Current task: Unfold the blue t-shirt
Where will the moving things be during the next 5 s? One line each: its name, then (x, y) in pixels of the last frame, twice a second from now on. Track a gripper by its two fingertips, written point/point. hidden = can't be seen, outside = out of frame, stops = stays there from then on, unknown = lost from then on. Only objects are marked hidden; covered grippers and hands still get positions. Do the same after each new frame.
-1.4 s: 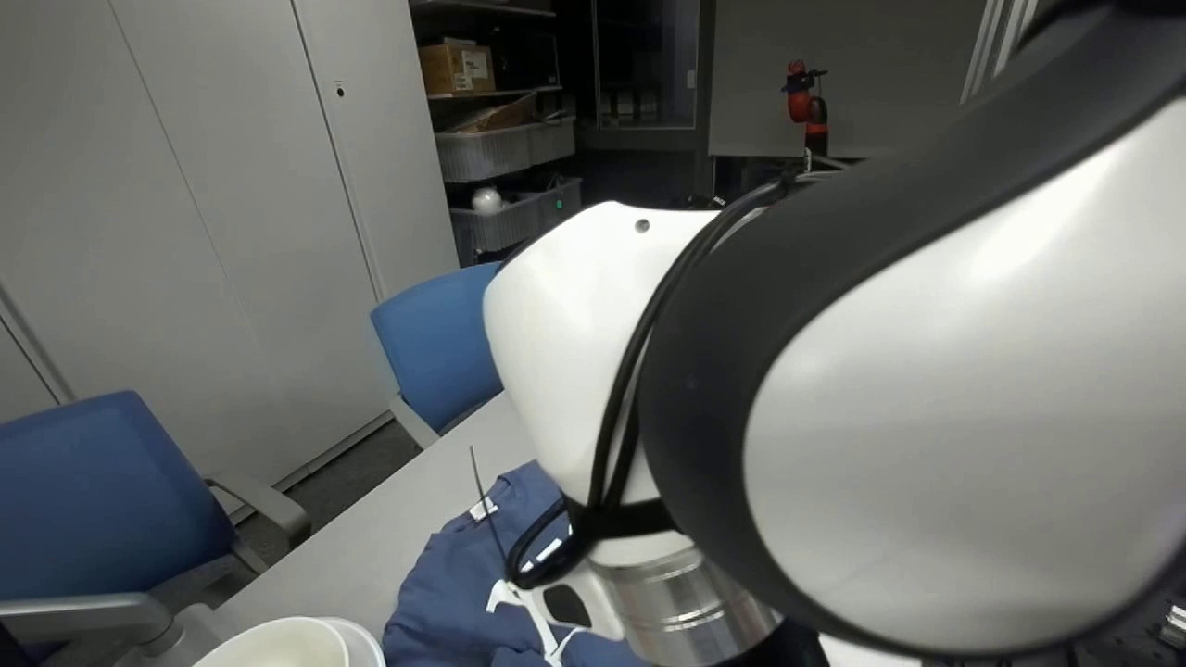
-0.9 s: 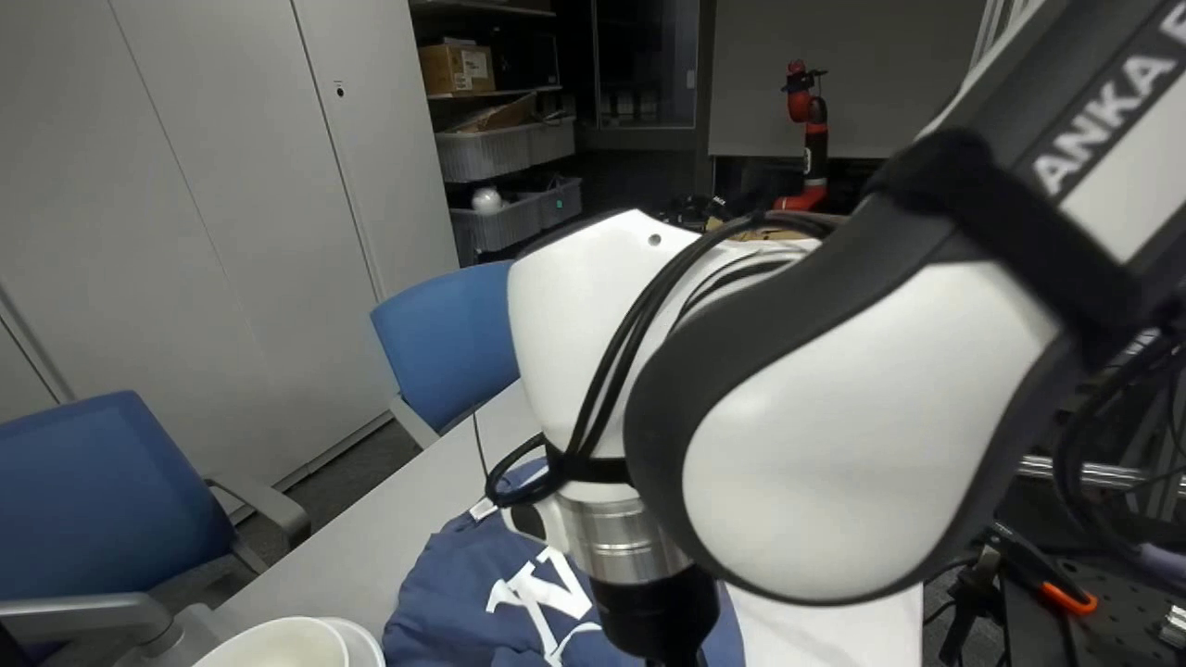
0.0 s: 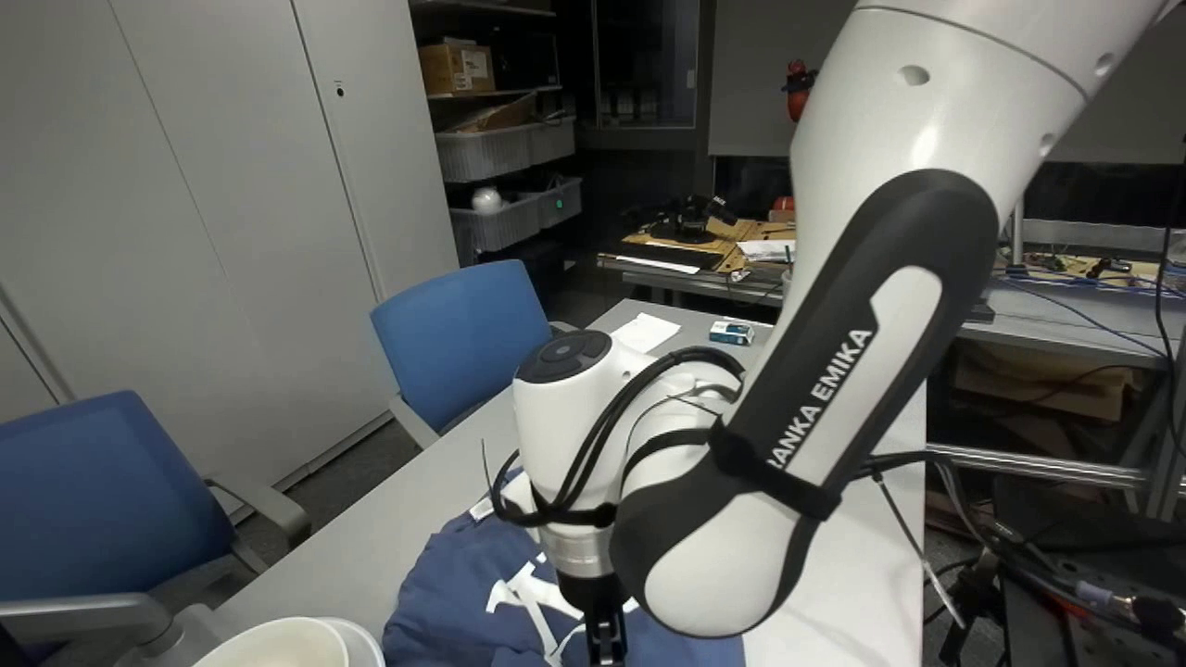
blue t-shirt with white lettering: (578, 582) (578, 582) (578, 582) (586, 580) (594, 579) (609, 575) (638, 573) (662, 578) stops
gripper: (608, 615)/outside (610, 620)/outside (606, 652)/outside (617, 641)/(616, 644) (720, 553)/(721, 556) (822, 482)/(822, 485) (921, 479)/(921, 483) (994, 476)/(1011, 525) (898, 464)/(917, 534) (773, 435)/(780, 499) (754, 383)/(758, 441)

